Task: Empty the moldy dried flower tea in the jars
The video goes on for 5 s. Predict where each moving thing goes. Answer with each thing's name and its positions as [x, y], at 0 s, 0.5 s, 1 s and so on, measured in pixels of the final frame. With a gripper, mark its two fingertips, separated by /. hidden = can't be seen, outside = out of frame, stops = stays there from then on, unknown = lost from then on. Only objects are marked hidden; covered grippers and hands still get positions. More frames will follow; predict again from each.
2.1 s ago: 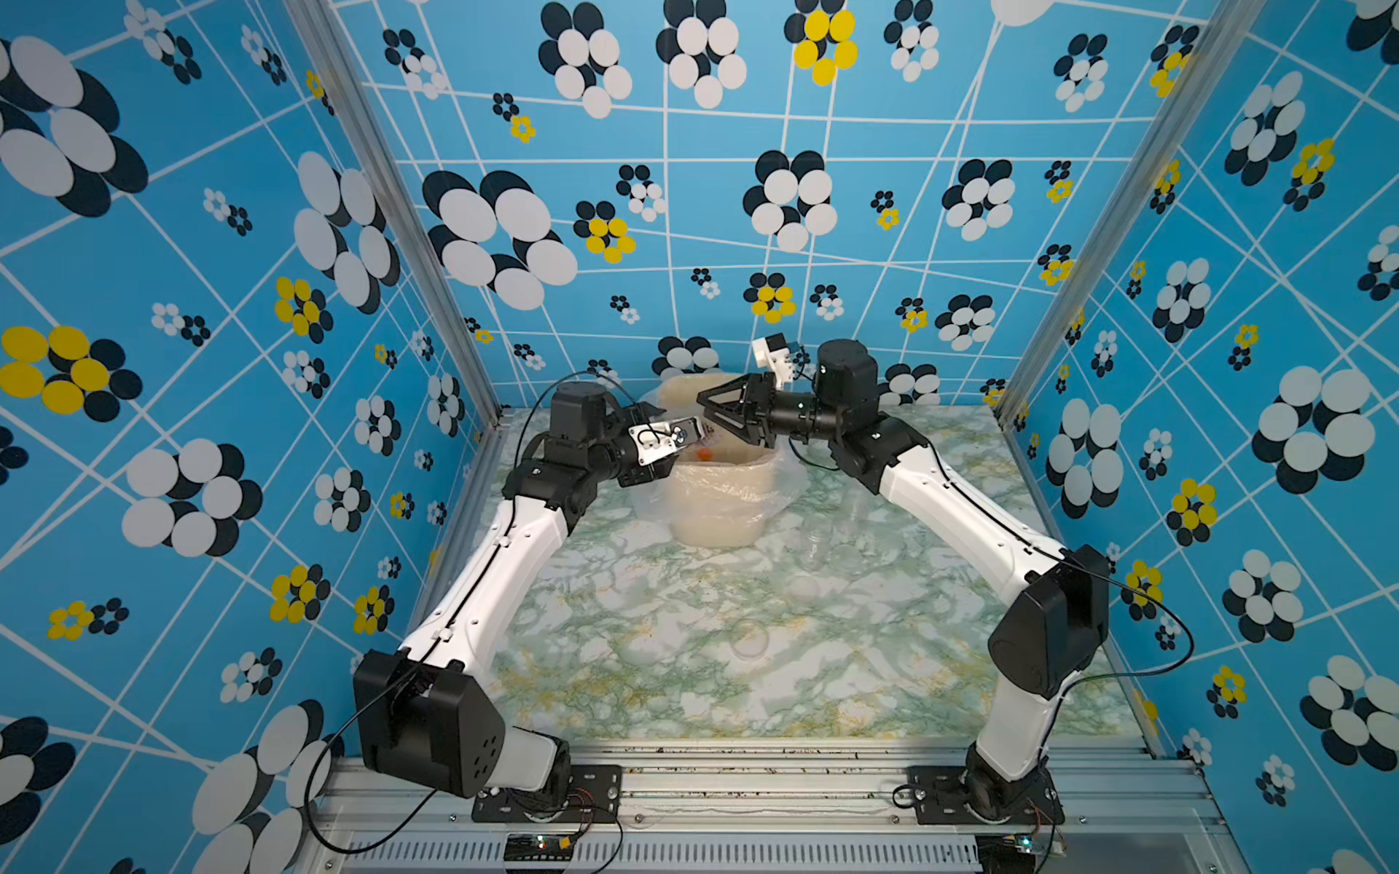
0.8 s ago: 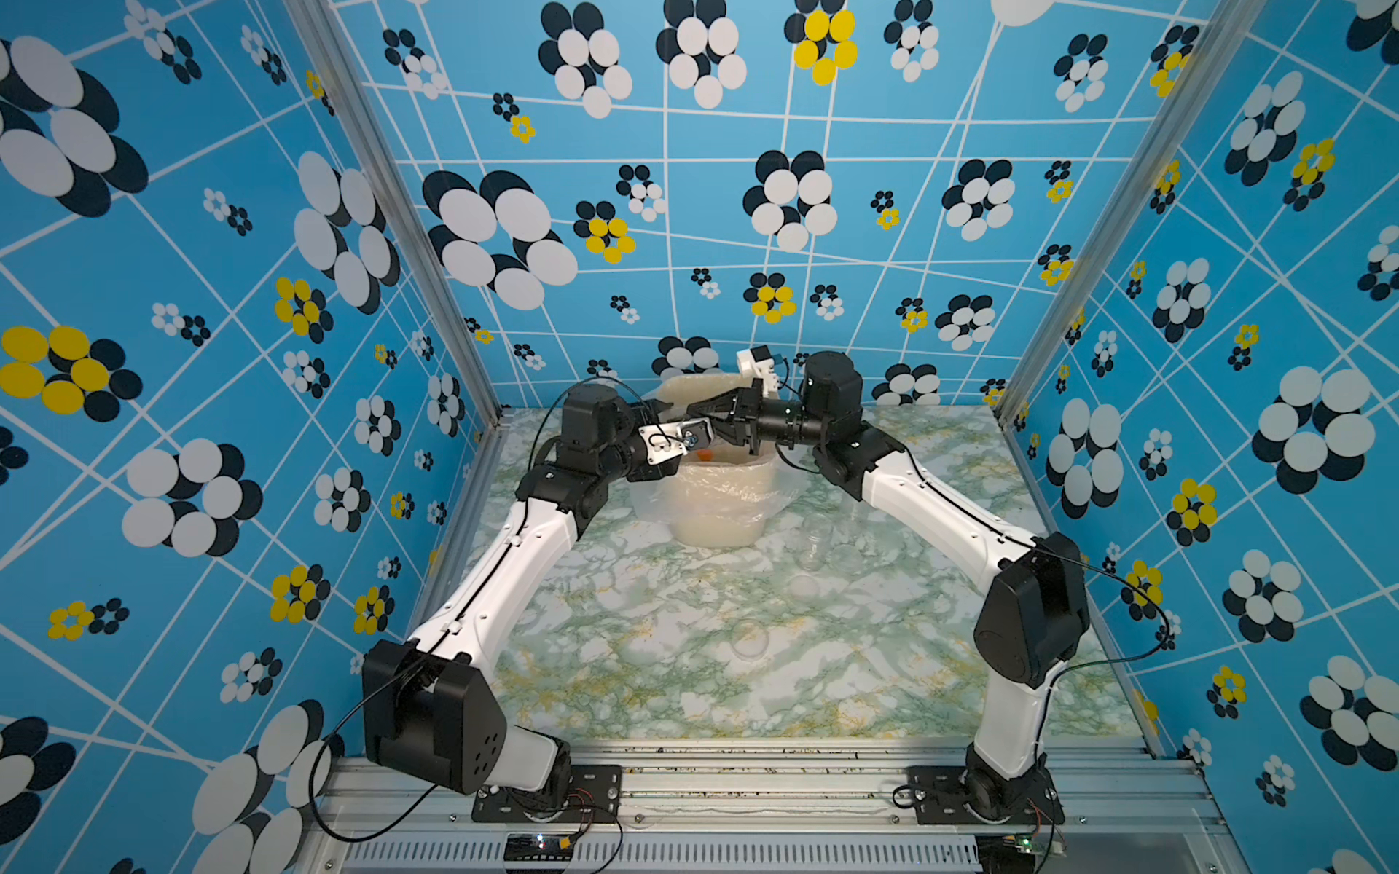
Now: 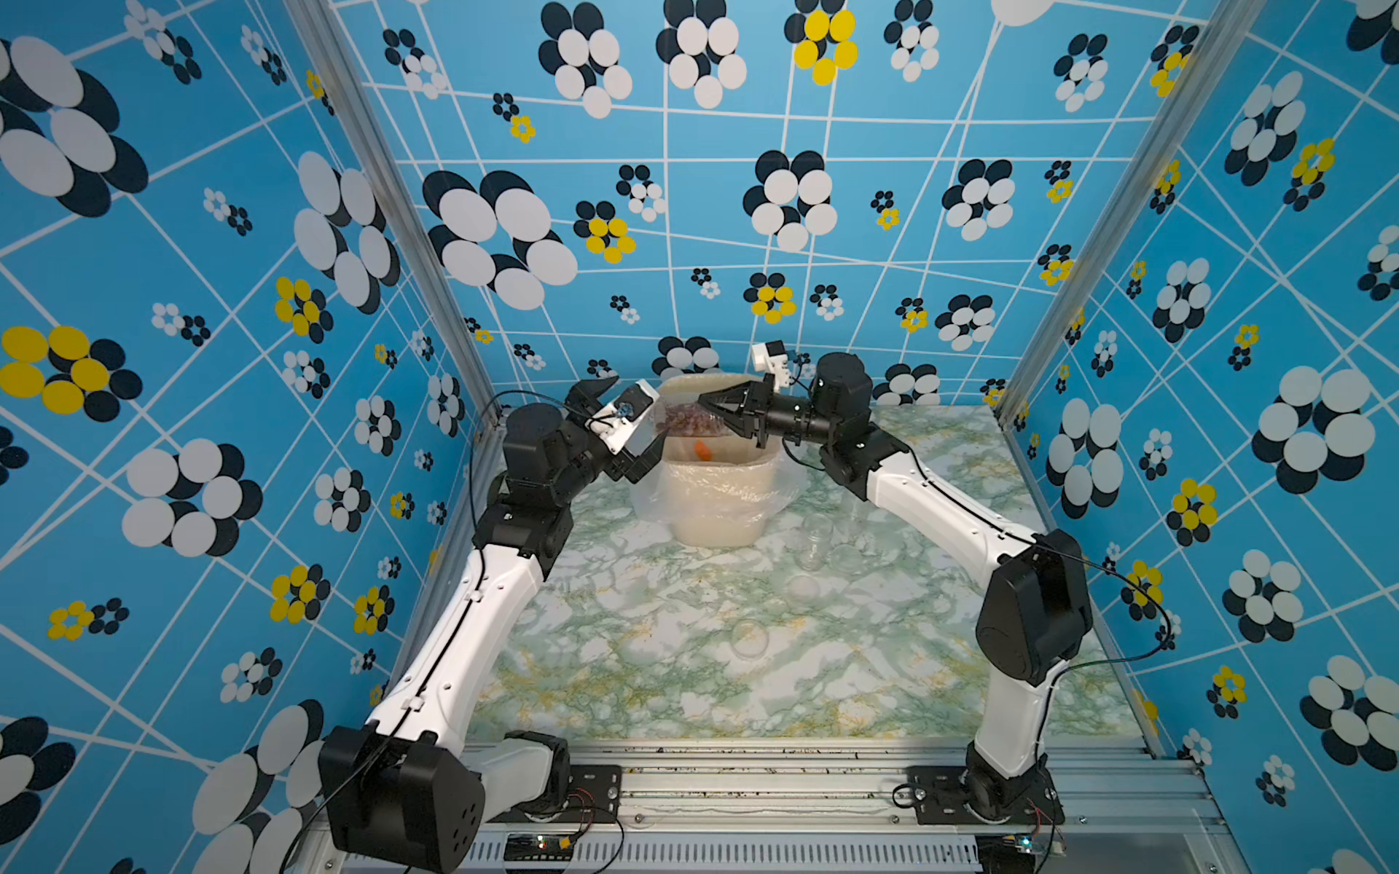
clear plastic jar: [695, 420] [692, 405] [684, 397] [672, 399] [668, 403] [669, 404] [669, 404] [669, 405] stops
robot's left gripper: [621, 379]/[667, 427] [587, 394]/[641, 390] [616, 414]/[643, 379] [636, 407]/[646, 366] [649, 400]/[649, 362] [652, 394]/[650, 363] stops
robot's right gripper: [700, 398]/[701, 401] [702, 381]/[702, 383] [699, 374]/[699, 376] [684, 379]/[684, 381] [678, 385]/[677, 387] [677, 383]/[676, 385] [683, 377]/[682, 388] [702, 376]/[701, 391] [708, 382]/[708, 398] stops

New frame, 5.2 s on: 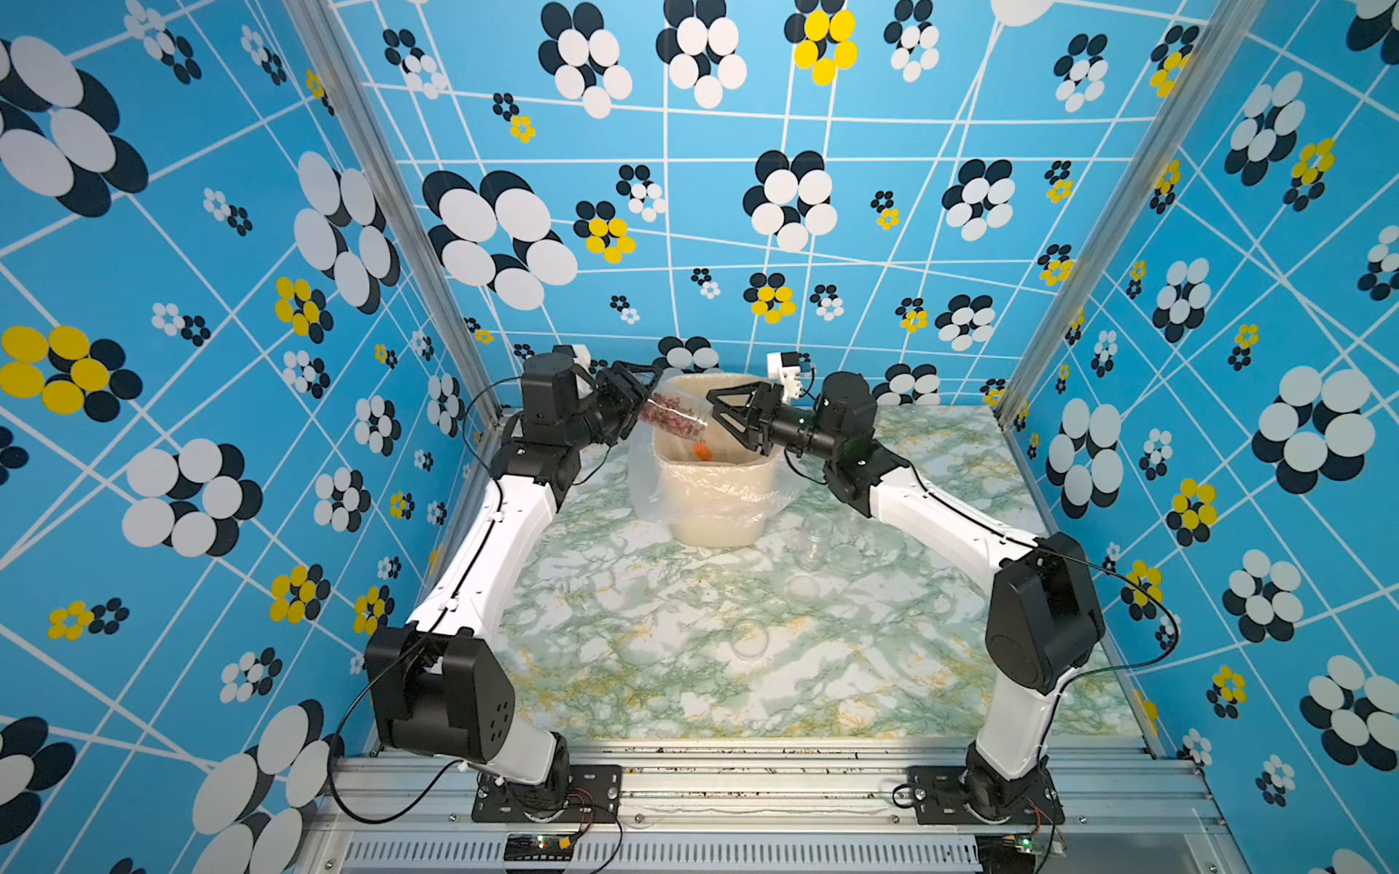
robot's left gripper: [646, 394]/[659, 370] [644, 394]/[659, 371] [644, 394]/[663, 373] [646, 390]/[671, 372] [665, 377]/[701, 373] [688, 381]/[726, 390] [681, 383]/[718, 385] [683, 377]/[721, 383] [691, 377]/[729, 384] [693, 382]/[730, 388] [667, 392]/[702, 386]
robot's right gripper: [709, 394]/[712, 409] [717, 396]/[726, 414] [732, 406]/[752, 422] [751, 429]/[780, 440] [781, 469]/[817, 473] [796, 483]/[836, 486] stops

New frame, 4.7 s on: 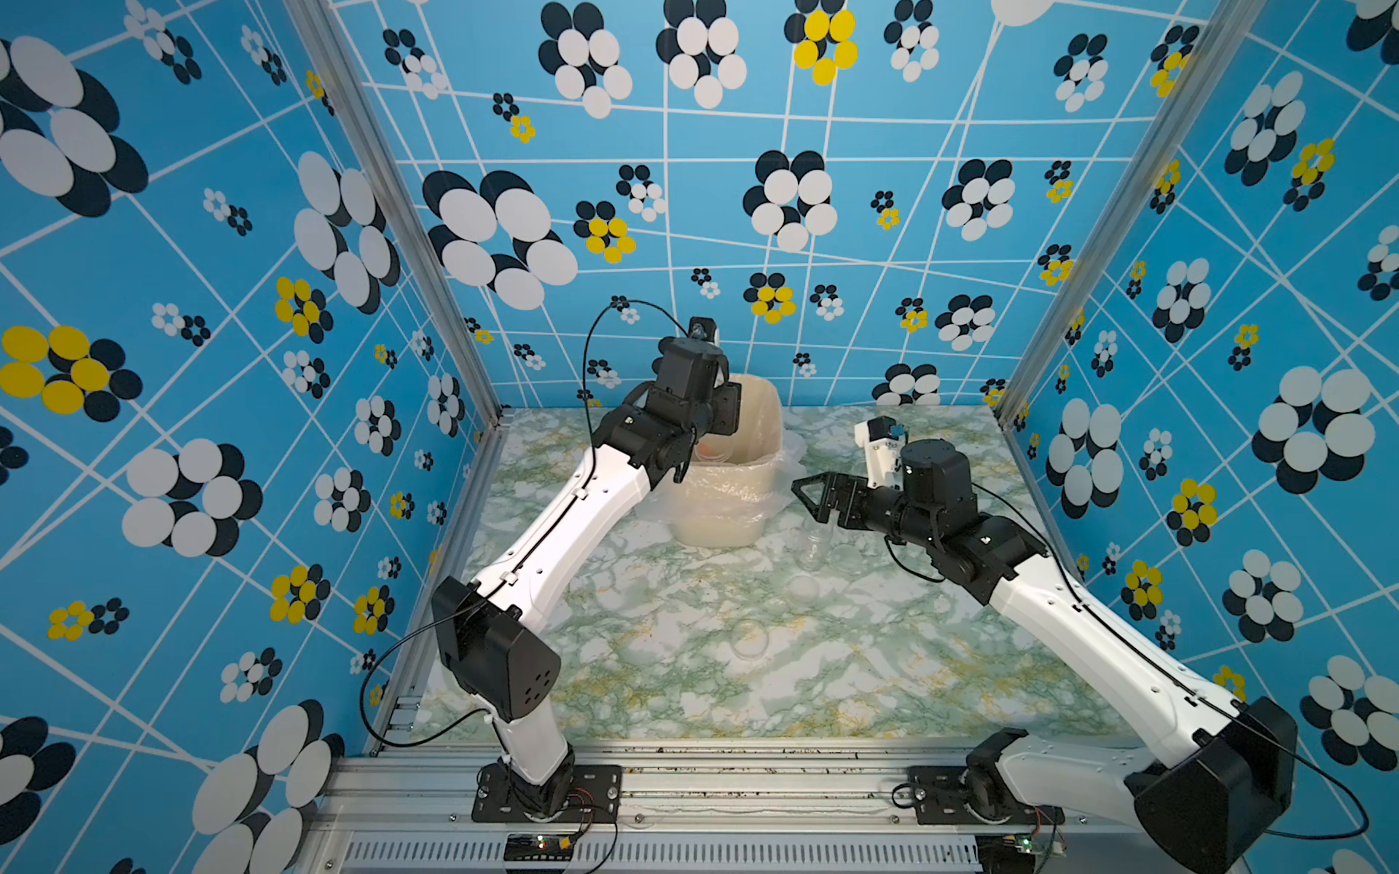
robot's left gripper: [695, 387]/[732, 391] [656, 388]/[685, 373] [674, 396]/[687, 371] [684, 397]/[690, 370] stops
robot's right gripper: [794, 486]/[833, 491] [789, 483]/[824, 492] [771, 446]/[788, 467] [764, 421]/[772, 447] [747, 401]/[754, 429] [731, 396]/[739, 424] [724, 395]/[731, 421] [722, 394]/[727, 418] [722, 393]/[725, 414] stops

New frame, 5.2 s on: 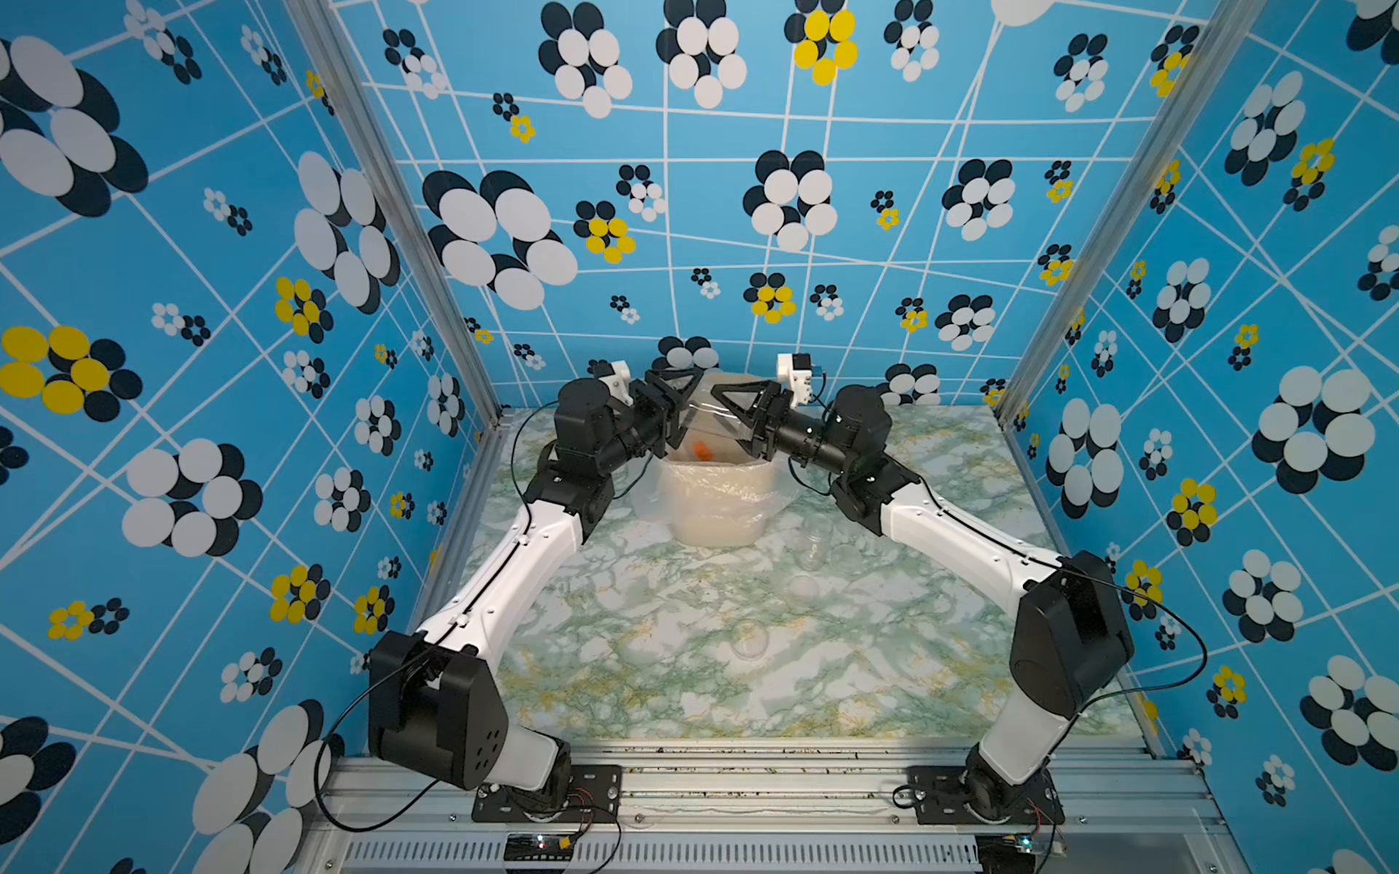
clear plastic jar: [713, 415] [713, 418] [722, 436] [744, 476] [767, 516] [764, 547] [760, 573] [758, 579] [756, 584] stops
robot's left gripper: [697, 401]/[701, 374] [698, 401]/[702, 374] [676, 412]/[697, 375] [611, 435]/[658, 420] [609, 513]/[662, 520] [630, 521]/[678, 540] [617, 523]/[668, 541] stops
robot's right gripper: [713, 390]/[715, 412] [713, 390]/[715, 411] [717, 396]/[719, 417] [740, 416]/[747, 430] [770, 504]/[791, 502] [757, 571]/[785, 560] [748, 590]/[778, 576] [745, 589]/[775, 575] [739, 587]/[769, 572] stops

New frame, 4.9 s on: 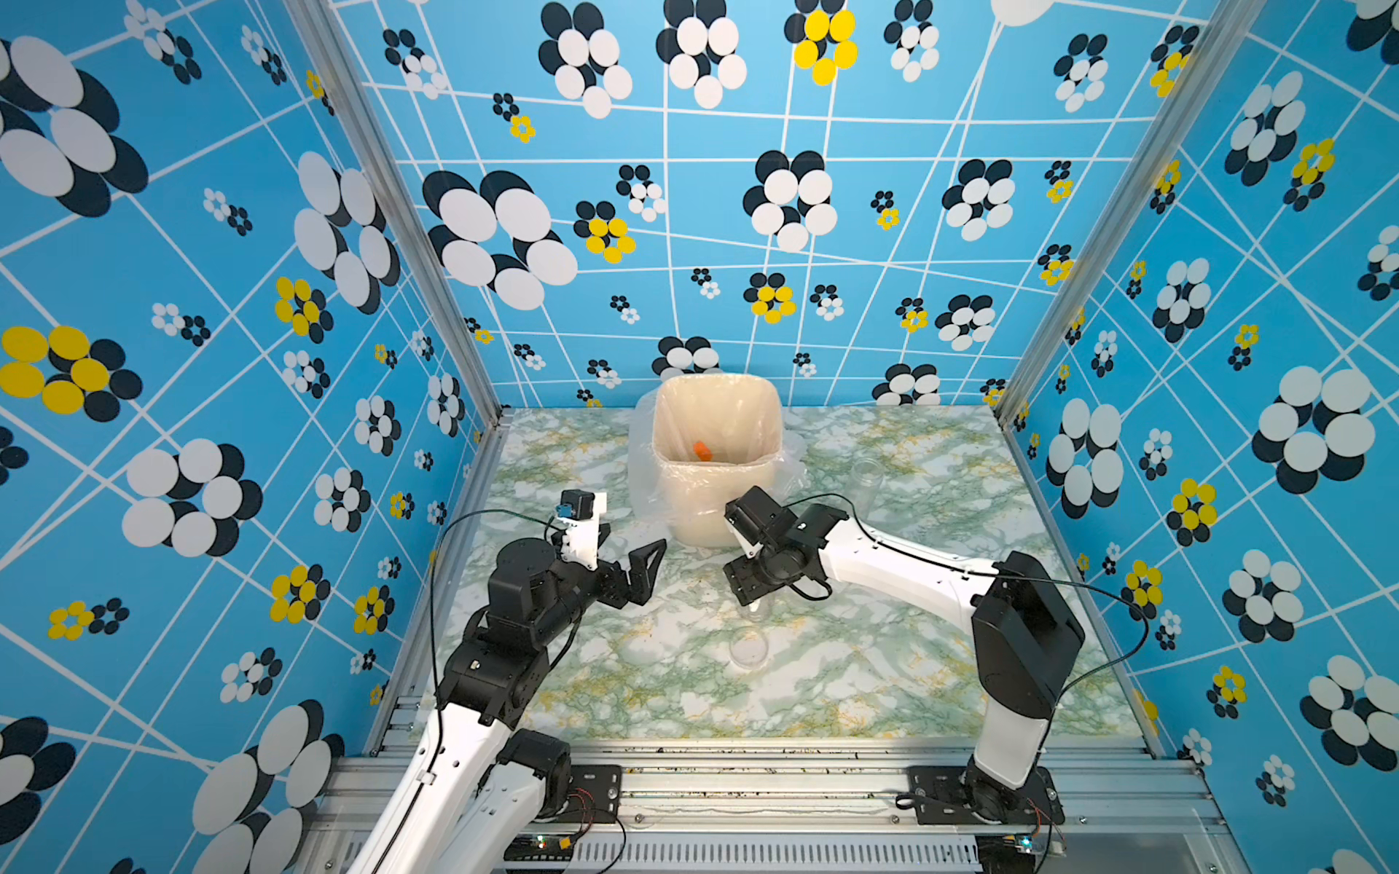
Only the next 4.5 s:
robot's left gripper: [615, 526]/[667, 543] [615, 526]/[666, 544] [608, 524]/[661, 540] [550, 539]/[607, 526] [535, 530]/[593, 516] [519, 514]/[575, 501] [518, 518]/[574, 506] [524, 532]/[577, 523] [551, 521]/[601, 520] [558, 521]/[608, 522]
robot's right gripper: [733, 588]/[769, 570] [729, 586]/[768, 566] [742, 539]/[794, 517] [860, 521]/[922, 512] [929, 534]/[993, 549] [923, 539]/[979, 549] [919, 532]/[974, 540] [909, 526]/[963, 530] stops

